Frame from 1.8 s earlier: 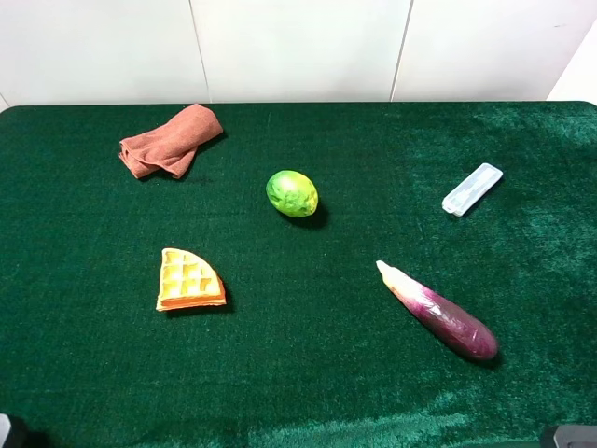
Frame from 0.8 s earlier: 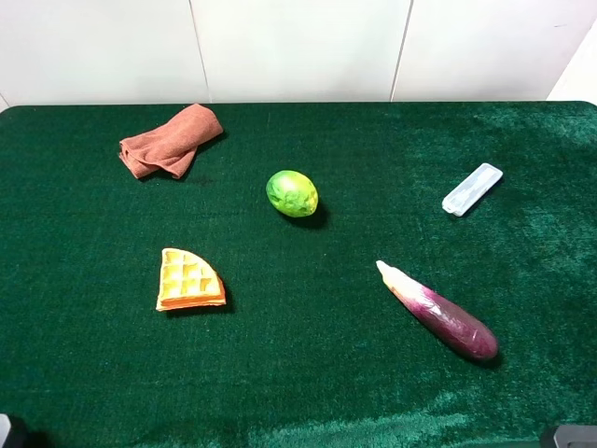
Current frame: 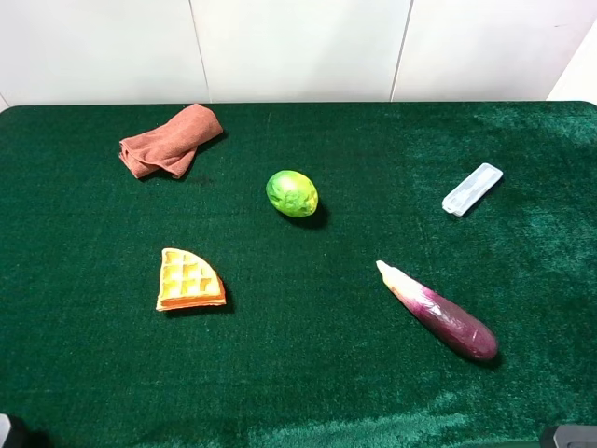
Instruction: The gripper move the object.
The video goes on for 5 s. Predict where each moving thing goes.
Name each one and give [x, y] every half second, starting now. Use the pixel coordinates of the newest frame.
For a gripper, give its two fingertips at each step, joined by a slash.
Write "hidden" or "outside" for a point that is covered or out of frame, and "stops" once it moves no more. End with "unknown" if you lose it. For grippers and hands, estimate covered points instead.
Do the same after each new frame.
purple and white eggplant: [440, 314] [440, 314] [440, 314] [440, 314] [440, 314] [440, 314] [441, 313] [445, 311] [449, 306] [455, 292] [479, 285]
black robot gripper: outside outside outside [465, 303]/[524, 267] [444, 330]/[499, 292] [432, 340]/[484, 301] [430, 337]/[478, 301] [436, 331]/[470, 305] [441, 324]/[466, 304] [445, 310]/[472, 291] [465, 305]/[496, 284]

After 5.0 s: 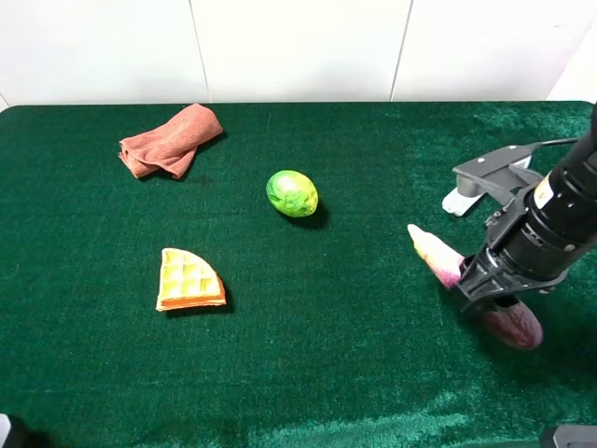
purple and white eggplant: [479, 289] [478, 238] [478, 186] [487, 149] [458, 129] [444, 137] [439, 152] [434, 160] [430, 165] stops
black robot gripper: [465, 309]/[495, 288] [460, 254]/[497, 238] [451, 197]/[498, 188] [463, 151]/[509, 152] [436, 123]/[476, 132] [427, 133]/[459, 144] [423, 146]/[454, 158] [416, 151]/[451, 169] [405, 151]/[453, 180] [407, 137]/[464, 165] [444, 121]/[515, 138]

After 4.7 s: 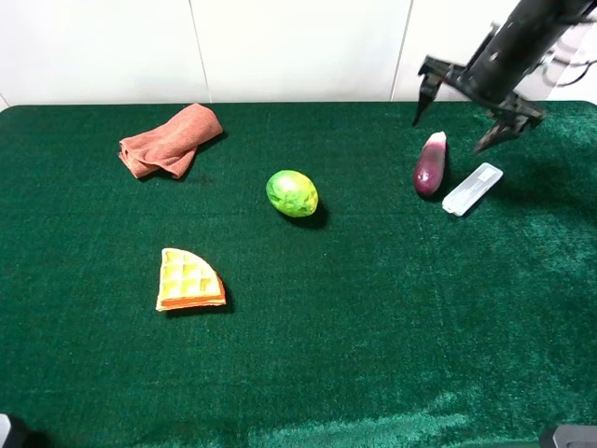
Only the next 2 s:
black robot gripper: [413, 126]/[474, 152] [461, 118]/[539, 129] [514, 113]/[594, 113] [595, 105]/[595, 117] outside

